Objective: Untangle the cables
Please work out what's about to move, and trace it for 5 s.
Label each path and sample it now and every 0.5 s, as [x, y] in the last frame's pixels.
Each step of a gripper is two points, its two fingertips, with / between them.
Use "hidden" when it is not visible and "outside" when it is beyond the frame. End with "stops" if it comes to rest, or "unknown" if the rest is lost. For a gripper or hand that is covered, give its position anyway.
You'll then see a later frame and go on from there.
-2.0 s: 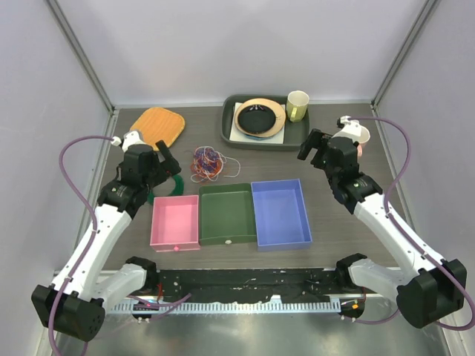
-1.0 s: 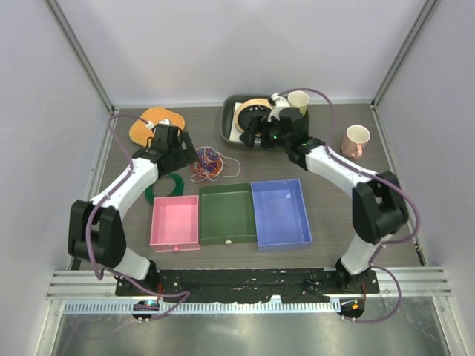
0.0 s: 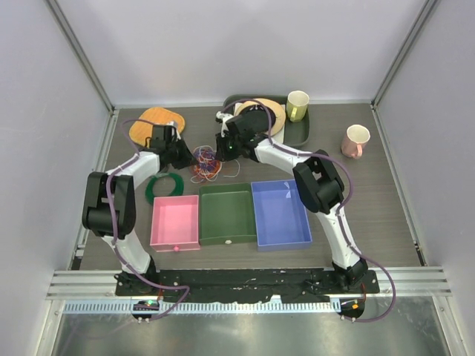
white cable: [210, 162] [227, 164] hidden [237, 142] [239, 138] [228, 129] [255, 136] [268, 134] [280, 135] [266, 136] [259, 129]
white cable: [217, 166] [231, 170] hidden [237, 148] [242, 143] [229, 134] [246, 143] [266, 141] [262, 144] [250, 153] [247, 158]
orange cable: [208, 167] [224, 168] [299, 152] [237, 145] [241, 140] [225, 133] [199, 153] [194, 157] [197, 158] stops
orange cable: [206, 165] [217, 166] hidden [232, 148] [236, 144] [221, 137] [191, 155] [189, 159] [191, 160] stops
purple cable bundle: [207, 159] [222, 157] hidden [226, 139] [230, 141] [214, 136] [175, 153] [172, 159] [174, 160] [178, 161] hidden
robot's left gripper: [196, 162]/[197, 162] [167, 157]/[167, 157] [156, 163]/[157, 163] [206, 153]/[223, 150] [224, 140]/[236, 136] [209, 135]/[210, 135] [165, 154]/[165, 154] [162, 162]/[162, 162] [162, 162]/[162, 162] [173, 150]/[195, 141] [225, 137]/[247, 144]
robot's right gripper: [216, 159]/[219, 158] [242, 149]/[243, 149] [287, 116]/[287, 116] [242, 111]/[243, 111] [224, 115]/[224, 115] [249, 106]/[249, 106] [322, 95]/[323, 95] [358, 81]/[359, 81] [393, 64]/[393, 64] [316, 73]/[317, 73] [276, 91]/[277, 91]

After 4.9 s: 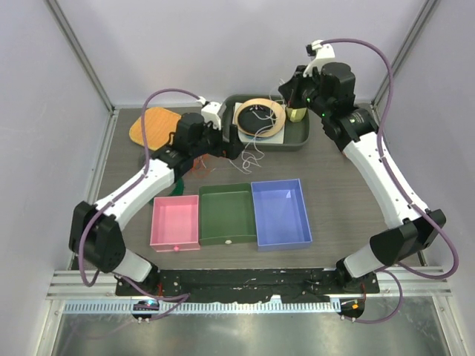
white cable: [260, 130] [252, 126] [236, 140] [218, 127] [212, 123] [215, 122] [247, 96] [274, 134] [282, 176] [280, 209] [280, 218]
white cable: [249, 157] [236, 162] [228, 162] [229, 167] stops
robot's left gripper: [221, 139]/[243, 146] [243, 140]/[243, 140] [200, 126]/[200, 126] [205, 97]/[205, 97] [207, 93]/[207, 93] [182, 102]/[210, 99] [181, 148]/[205, 145] [187, 149]/[210, 146] [184, 157]/[208, 152] [186, 160]/[209, 155] [205, 160]/[228, 158]
robot's right gripper: [280, 89]/[281, 89] [267, 88]/[267, 88] [259, 130]/[277, 126] [231, 155]/[244, 134] [208, 154]/[218, 139] [210, 135]/[211, 134] [250, 79]/[250, 79] [271, 102]/[272, 102] [284, 183]/[284, 183] [278, 196]/[296, 197] [272, 172]/[293, 172]

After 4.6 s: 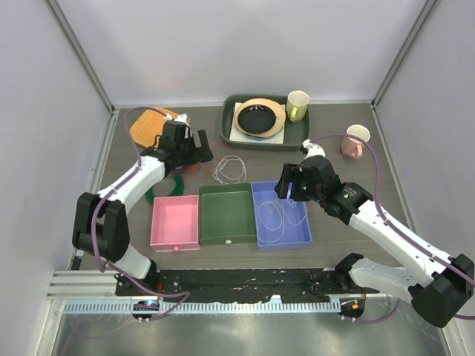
white cable: [229, 170] [231, 169] [233, 169] [230, 149] [224, 129] [218, 132] [232, 139] [261, 150] [281, 141] [282, 111] [285, 116]
robot's left gripper: [190, 161]/[212, 156] [207, 162]/[226, 160] [221, 164]/[221, 164] [224, 119]/[224, 119] [213, 87]/[213, 87] [205, 91]/[205, 91] [205, 125]/[205, 125] [240, 150]/[240, 150] [241, 159]/[262, 165] [216, 158]/[238, 169] [222, 145]/[240, 156]
robot's right gripper: [276, 189]/[295, 189] [274, 169]/[295, 169] [277, 168]/[301, 168] [263, 165]/[288, 157] [230, 151]/[249, 134] [226, 145]/[227, 145] [256, 89]/[256, 89] [276, 138]/[277, 138] [307, 90]/[308, 89] [310, 81]/[311, 81] [314, 75]/[314, 75]

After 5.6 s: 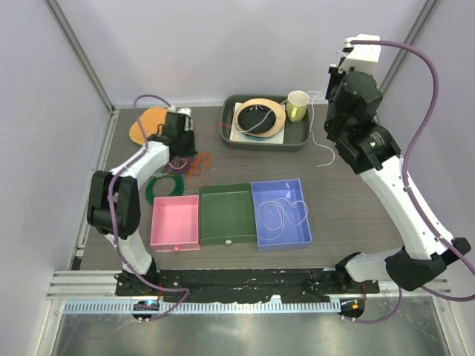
white cable: [300, 119] [305, 130] [310, 142] [290, 166] [275, 189] [275, 203] [276, 209] [278, 210] [279, 208] stops
orange cable: [200, 162] [199, 161] [197, 161] [196, 161] [196, 161] [196, 161] [196, 159] [198, 151] [199, 150] [203, 151] [213, 142]
orange cable: [194, 165] [193, 164] [191, 162] [191, 161] [191, 161] [191, 161] [191, 161] [193, 160] [193, 159] [195, 159] [204, 158]
robot's left gripper: [193, 152]/[194, 152] [175, 151]/[175, 151] [179, 156]/[180, 156] [181, 158]/[181, 158] [181, 158]/[181, 158] [181, 158]/[181, 158] [185, 159]/[185, 158] [202, 130]/[202, 130] [205, 132]/[206, 132] [202, 136]/[207, 132] [180, 147]/[201, 135]
robot's right gripper: [348, 71]/[349, 71] [373, 66]/[373, 66] [348, 92]/[348, 93] [297, 151]/[298, 151] [284, 185]/[284, 185] [285, 201]/[286, 201] [280, 199]/[300, 196] [236, 171]/[255, 160] [200, 152]/[214, 139] [205, 138]/[205, 137] [236, 107]/[236, 107]

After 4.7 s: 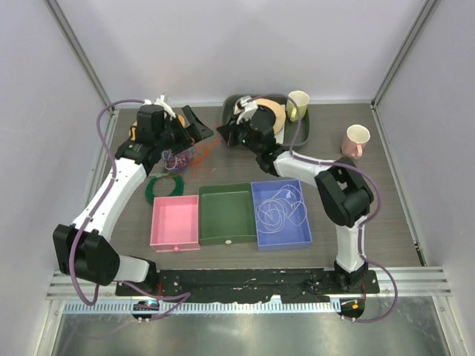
orange cable: [206, 152] [219, 134] [221, 124] [247, 108] [315, 93] [328, 87] [281, 88] [242, 85] [250, 82] [252, 83] [248, 95]
orange cable: [197, 159] [210, 156] [212, 159] [212, 161] [194, 156] [185, 158] stops
purple cable bundle: [179, 157] [197, 159] [197, 161] [197, 162] [185, 163] [178, 163] stops
robot's left gripper: [192, 143]/[212, 132] [175, 152]/[197, 141] [186, 159]/[207, 150] [193, 161]/[199, 159] [182, 160]/[182, 160] [170, 162]/[185, 155] [198, 140]/[220, 140] [229, 150]/[248, 155] [234, 155]/[244, 157] [242, 150]/[254, 153] [242, 150]/[251, 159]
robot's right gripper: [220, 128]/[220, 128] [234, 100]/[234, 100] [228, 76]/[229, 76] [272, 33]/[272, 33] outside outside outside outside outside outside outside

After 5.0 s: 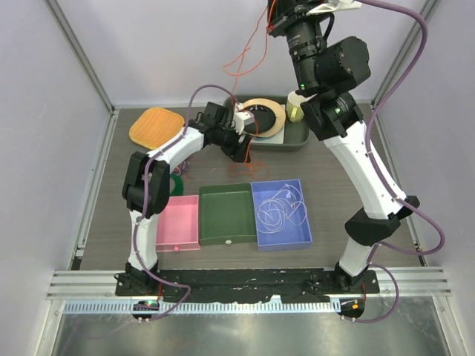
orange cable: [247, 96] [248, 103] [267, 107] [254, 139] [232, 170] [219, 200] [220, 208] [222, 211] [224, 212] stops
orange cable: [183, 158] [183, 158] [183, 158] [185, 154] [182, 153] [185, 149] [189, 152] [194, 156] [209, 169] [220, 193] [229, 209]
robot's left gripper: [242, 151]/[250, 160] [229, 159]/[243, 168] [235, 167]/[235, 167] [193, 122]/[194, 122] [170, 131]/[171, 130] [176, 136]/[176, 135] [188, 139]/[188, 139] [198, 142]/[198, 142] [218, 158]/[219, 158] [218, 184]/[218, 184] [221, 208]/[230, 208]
robot's right gripper: outside outside [294, 6]/[294, 6] [273, 47]/[274, 47] [226, 123]/[226, 122] [215, 173]/[216, 173] [229, 197]/[230, 196] [230, 195]/[247, 186] [258, 183]/[284, 178] [269, 181]/[298, 178] [268, 179]/[298, 177]

